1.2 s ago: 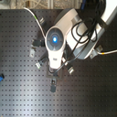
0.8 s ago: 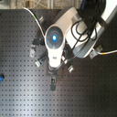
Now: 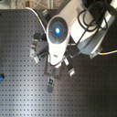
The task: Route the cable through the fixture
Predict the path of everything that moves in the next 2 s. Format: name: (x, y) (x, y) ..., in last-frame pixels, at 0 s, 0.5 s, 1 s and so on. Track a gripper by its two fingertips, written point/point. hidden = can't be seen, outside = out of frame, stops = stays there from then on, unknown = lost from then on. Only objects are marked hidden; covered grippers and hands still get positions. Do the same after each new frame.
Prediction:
robot's right gripper: (59, 47)/(60, 46) (60, 48)/(60, 47) (56, 46)/(57, 45) (56, 46)/(57, 45) (57, 46)/(58, 46)

